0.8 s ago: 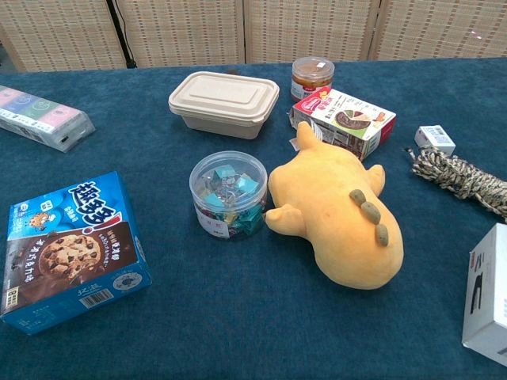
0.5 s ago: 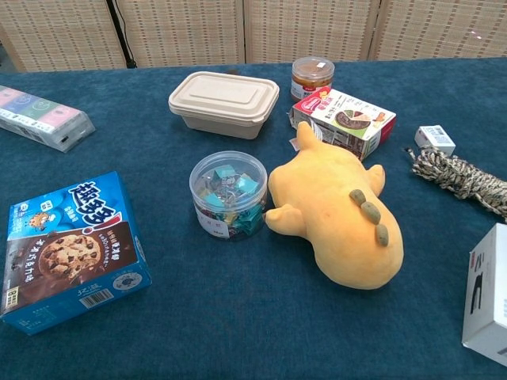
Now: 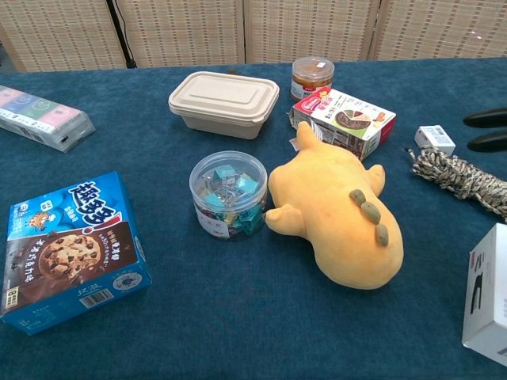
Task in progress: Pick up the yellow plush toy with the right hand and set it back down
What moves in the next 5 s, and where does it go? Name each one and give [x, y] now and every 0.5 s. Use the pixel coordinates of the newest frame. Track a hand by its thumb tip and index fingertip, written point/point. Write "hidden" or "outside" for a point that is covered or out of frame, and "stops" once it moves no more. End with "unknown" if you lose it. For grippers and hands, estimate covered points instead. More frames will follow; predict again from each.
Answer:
yellow plush toy: [334, 209] [334, 209] [333, 210] [328, 209] [327, 198] [332, 199] [336, 209] [334, 206] [334, 196] [328, 180] [325, 177]
right robot hand: [505, 289]/[468, 146] [463, 329]/[351, 169] [442, 357]/[330, 219] [404, 352]/[300, 234] [367, 306]/[283, 198] [361, 295]/[278, 180] [371, 321]/[272, 196] [374, 350]/[270, 234] [344, 302]/[266, 203] [320, 243]/[268, 157] [312, 219]/[271, 137]

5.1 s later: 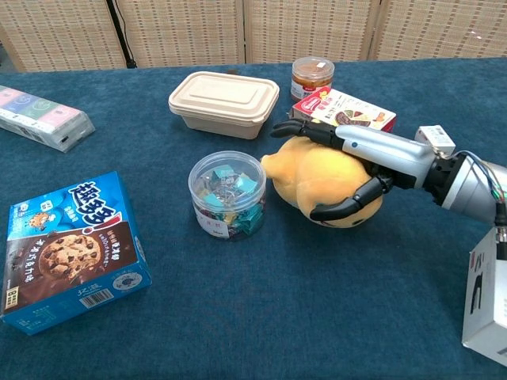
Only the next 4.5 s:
yellow plush toy: [325, 177] [324, 191] [324, 200] [323, 195] [320, 176] [322, 165] [319, 182] [319, 199] stops
right robot hand: [311, 215]/[271, 135] [338, 285]/[262, 173] [358, 331]/[262, 205] [352, 313]/[273, 202] [326, 244]/[278, 150] [322, 207]/[289, 122] [324, 219]/[283, 127] [359, 212]/[307, 101] [468, 159]/[417, 29] outside

